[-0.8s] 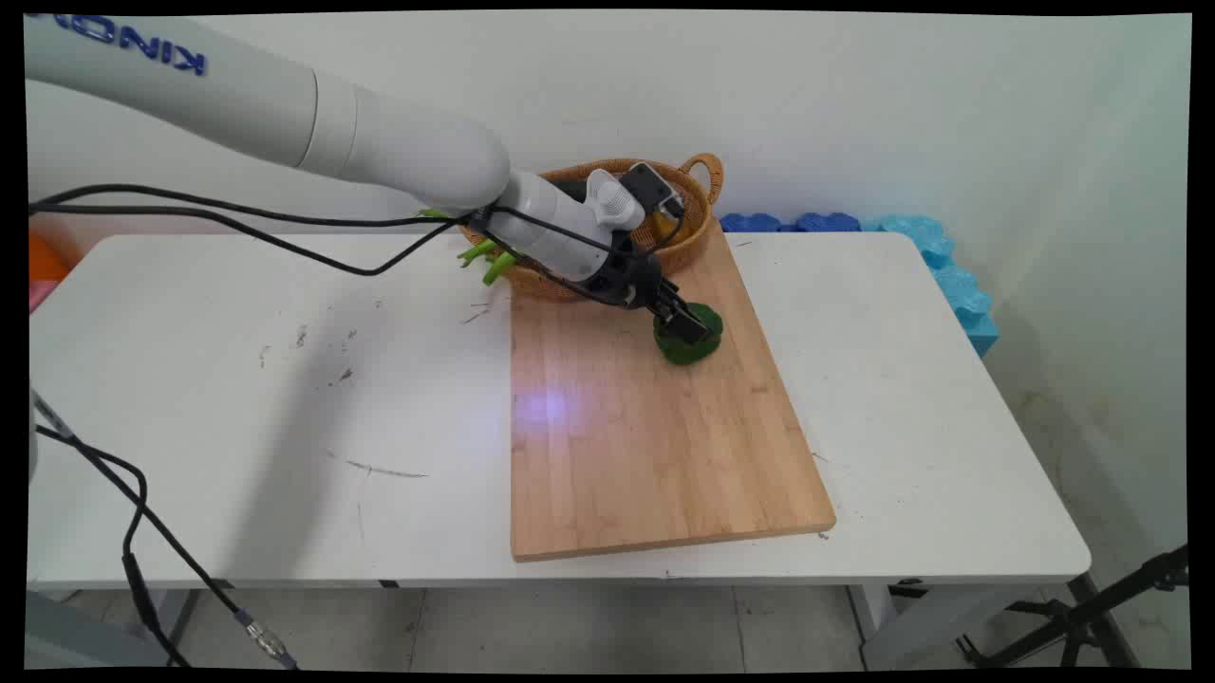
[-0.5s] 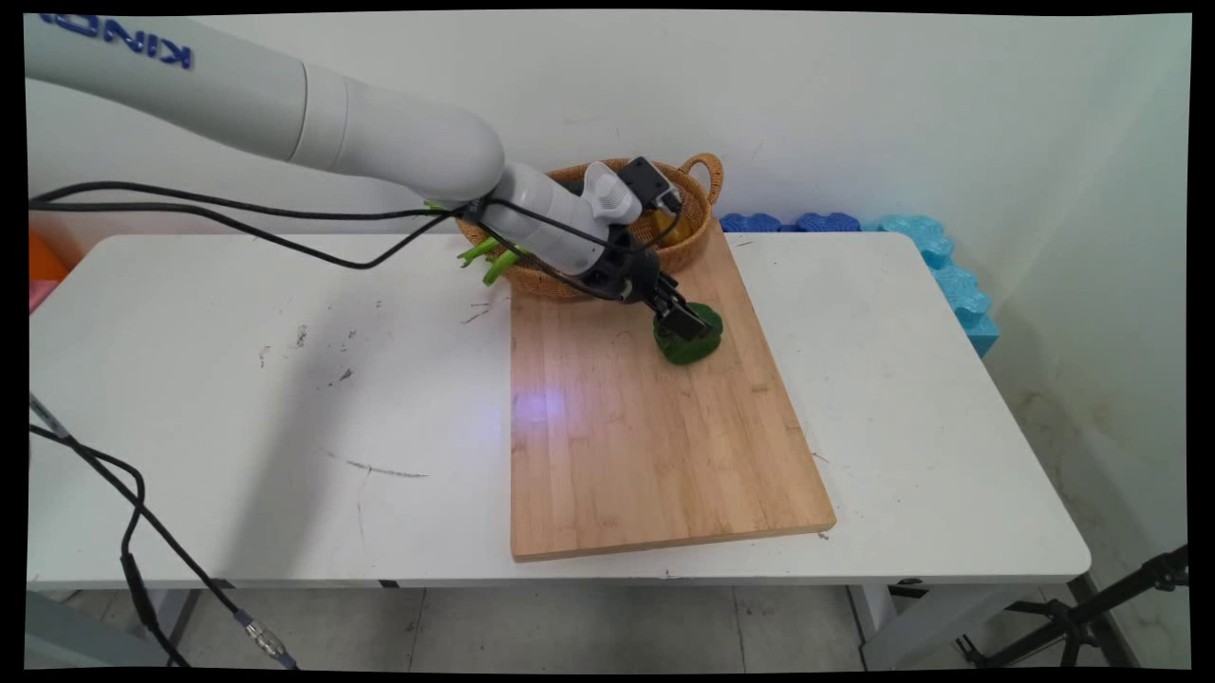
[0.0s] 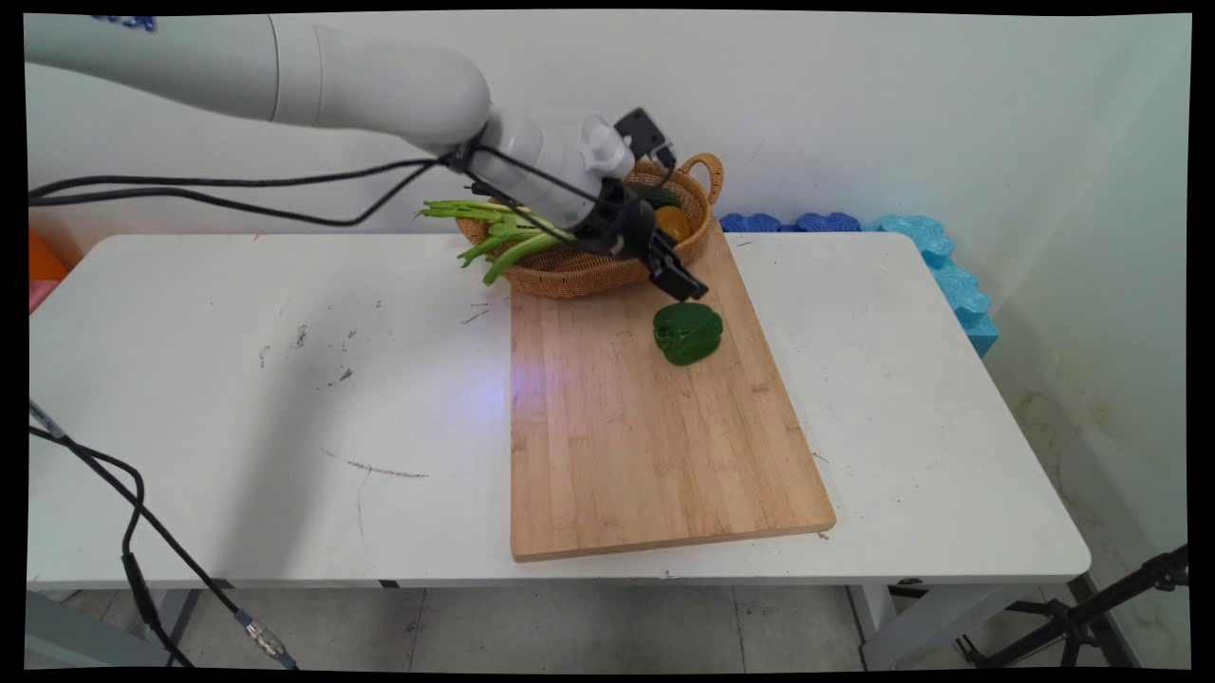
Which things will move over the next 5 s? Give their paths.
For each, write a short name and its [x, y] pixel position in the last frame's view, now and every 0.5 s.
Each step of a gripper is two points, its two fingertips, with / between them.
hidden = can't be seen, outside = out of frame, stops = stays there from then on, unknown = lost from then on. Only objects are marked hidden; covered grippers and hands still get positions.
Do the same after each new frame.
brown potato: [661, 226] [661, 226] [661, 226] [661, 226] [661, 226] [661, 226] [661, 225] [663, 219] [666, 201] [659, 187] [645, 198]
black robot gripper: [683, 300]/[702, 290] [669, 262]/[684, 253] [659, 236]/[672, 228] [657, 236]/[670, 212] [655, 243]/[673, 206] [654, 247]/[674, 210] [653, 246]/[673, 212] [649, 241]/[670, 207] [653, 224]/[670, 190] [649, 210]/[664, 177] [637, 223]/[650, 189]

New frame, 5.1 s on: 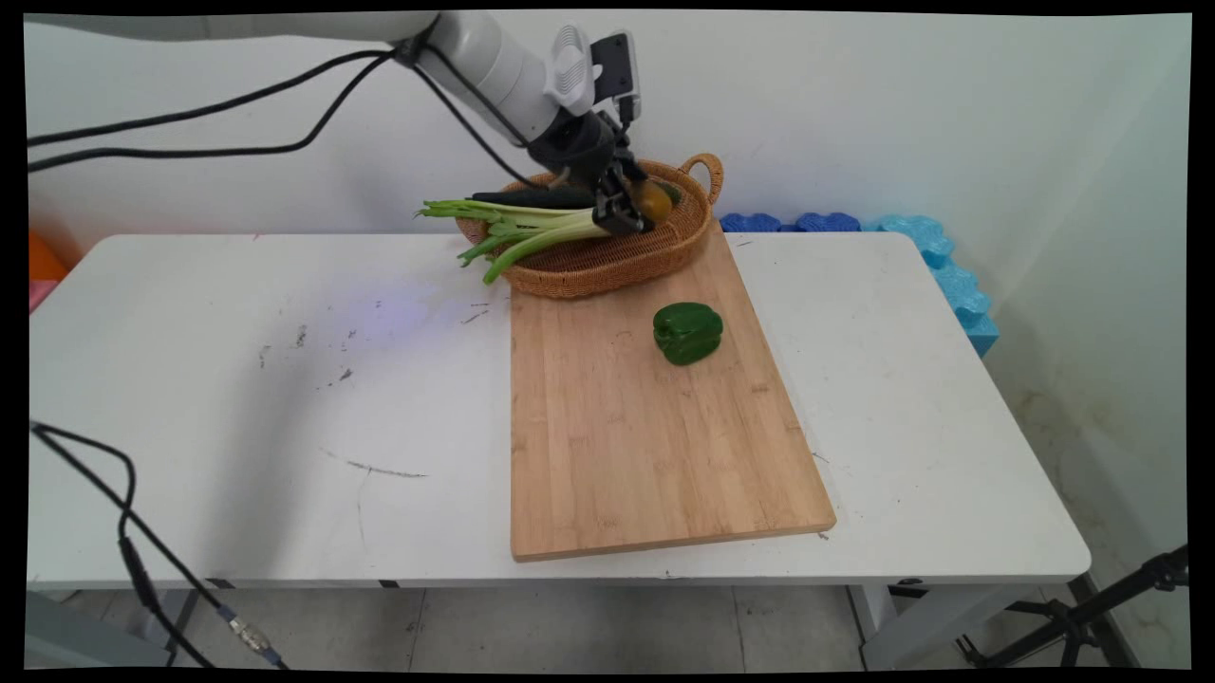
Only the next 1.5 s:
brown potato: [640, 205] [629, 258] [611, 304] [594, 347]
black robot gripper: [632, 230]/[645, 195] [623, 288]/[638, 259] [610, 332]/[622, 304] [598, 372]/[606, 343]

